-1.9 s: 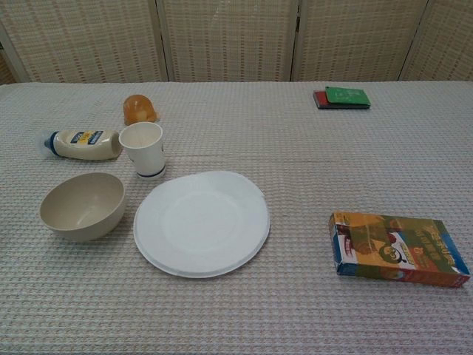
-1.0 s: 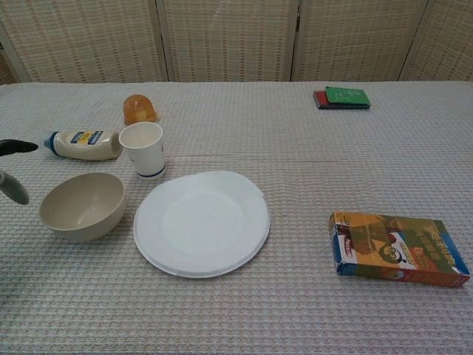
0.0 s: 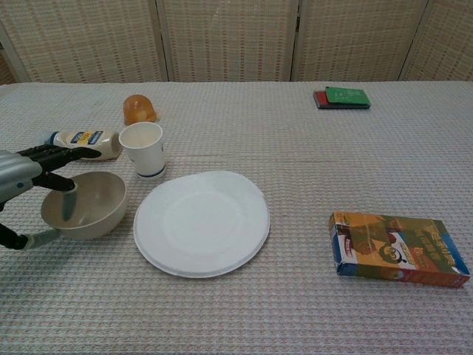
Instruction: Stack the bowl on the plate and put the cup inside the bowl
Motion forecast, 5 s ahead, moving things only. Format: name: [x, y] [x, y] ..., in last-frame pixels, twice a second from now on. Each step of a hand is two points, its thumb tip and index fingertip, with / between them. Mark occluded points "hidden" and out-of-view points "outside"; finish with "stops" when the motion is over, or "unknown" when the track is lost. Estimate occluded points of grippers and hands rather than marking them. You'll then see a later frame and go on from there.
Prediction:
beige bowl: [84, 205] [84, 205] [81, 189] [99, 175] [162, 176] [197, 195] [201, 206] [208, 209] stops
five-fingered robot hand: [60, 233]/[66, 220] [62, 232]/[56, 224] [61, 226]/[54, 220] [78, 214]/[69, 208] [137, 212]/[131, 206] [172, 229]/[167, 224] [177, 236]/[173, 231] [182, 236]/[181, 230] [182, 234]/[184, 227] [178, 235]/[196, 211] [151, 211]/[193, 156]

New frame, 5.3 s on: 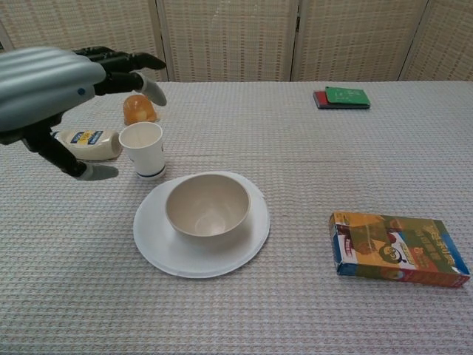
white paper cup: [144, 150] [144, 150] [144, 150] [145, 150] [143, 150] [143, 150] [144, 150] [144, 150] [141, 152] [141, 149] [136, 136]
five-fingered robot hand: [118, 172]/[163, 104] [113, 152]/[156, 101] [130, 146]/[171, 103] [135, 147]/[172, 115] [132, 149]/[169, 120] [125, 150]/[165, 118] [122, 151]/[162, 118] [120, 152]/[159, 121] [120, 156]/[153, 129] [124, 155]/[153, 128] [117, 142]/[149, 112]

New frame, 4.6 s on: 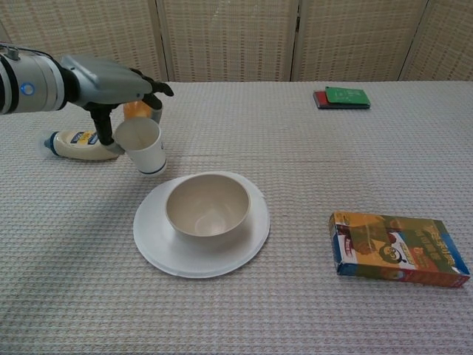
white paper cup: [142, 146] [135, 134] [155, 131] [193, 160] [197, 174] [196, 187] [194, 201] [204, 206] [207, 203] stops
five-fingered robot hand: [124, 152]/[154, 125] [115, 140]/[148, 109] [133, 139]/[168, 99] [169, 170]/[205, 126] [175, 182]/[210, 142] [175, 194]/[208, 157] [173, 207]/[205, 171] [184, 213]/[216, 177] [188, 212]/[226, 175] [188, 211]/[233, 167] [165, 210]/[218, 159]

